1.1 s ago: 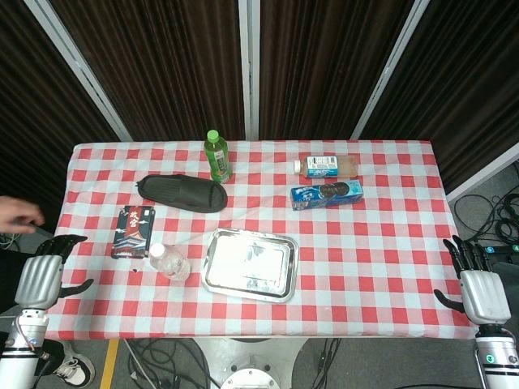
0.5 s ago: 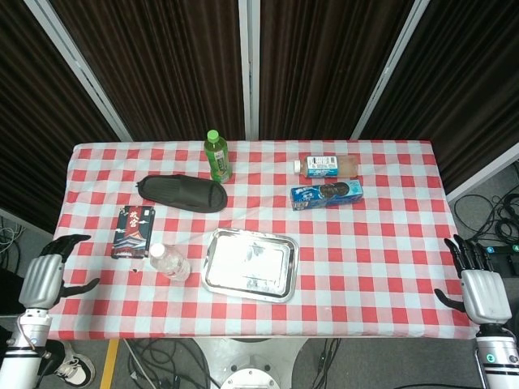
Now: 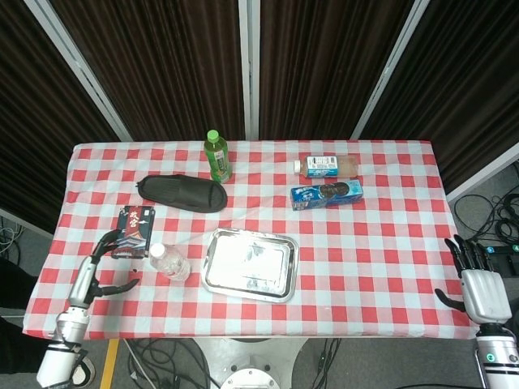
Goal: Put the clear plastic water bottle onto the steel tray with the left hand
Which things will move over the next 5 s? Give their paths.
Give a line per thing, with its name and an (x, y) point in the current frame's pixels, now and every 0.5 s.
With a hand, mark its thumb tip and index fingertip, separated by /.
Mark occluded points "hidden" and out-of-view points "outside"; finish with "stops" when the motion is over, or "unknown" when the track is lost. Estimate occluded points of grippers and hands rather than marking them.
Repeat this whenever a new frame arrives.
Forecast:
clear plastic water bottle: (171, 263) (172, 262) (173, 262) (171, 253) (174, 213) (176, 221) (187, 228) (196, 225) (185, 215) (188, 223) (209, 239)
left robot hand: (139, 280)/(123, 231) (169, 279)/(158, 232) (191, 270)/(186, 230) (181, 259)/(168, 229) (187, 220)/(168, 186) (188, 228)/(174, 195) (198, 236)/(187, 202) (207, 234)/(196, 200) (196, 222)/(182, 188) (199, 230)/(187, 198) (220, 247)/(211, 215)
right robot hand: (435, 290)/(446, 239) (438, 289)/(449, 238) (440, 288)/(452, 237) (440, 287)/(452, 237) (442, 287)/(455, 236) stops

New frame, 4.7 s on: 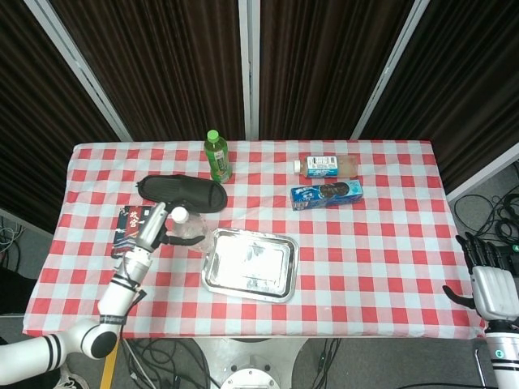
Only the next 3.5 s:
clear plastic water bottle: (193, 230) (219, 246) (224, 249) (226, 249) (226, 251) stops
left robot hand: (204, 237)/(194, 205) (230, 253)/(222, 222) (235, 256)/(227, 226) (234, 257)/(230, 214) (234, 249)/(230, 197) (227, 232)/(219, 173) (128, 207)/(124, 168) (74, 255)/(73, 219)

